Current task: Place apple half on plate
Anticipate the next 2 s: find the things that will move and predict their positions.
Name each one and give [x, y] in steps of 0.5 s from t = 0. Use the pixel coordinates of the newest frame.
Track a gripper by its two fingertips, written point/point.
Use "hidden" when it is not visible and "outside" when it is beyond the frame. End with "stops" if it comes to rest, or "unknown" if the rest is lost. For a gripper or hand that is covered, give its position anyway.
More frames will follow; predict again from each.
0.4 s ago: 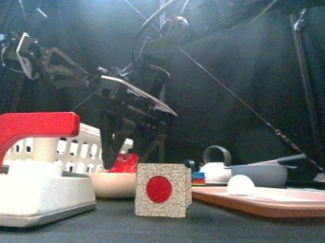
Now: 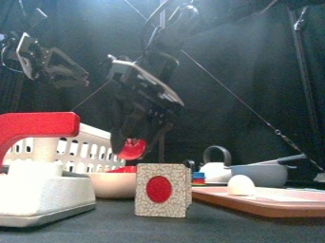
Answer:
red apple half: [130, 149] [184, 134] [228, 156] [238, 173] [234, 183]
right gripper: [115, 154]/[142, 157] [175, 136]/[204, 138] [216, 161]/[246, 161] [225, 180]/[255, 178] [220, 184]/[256, 186]

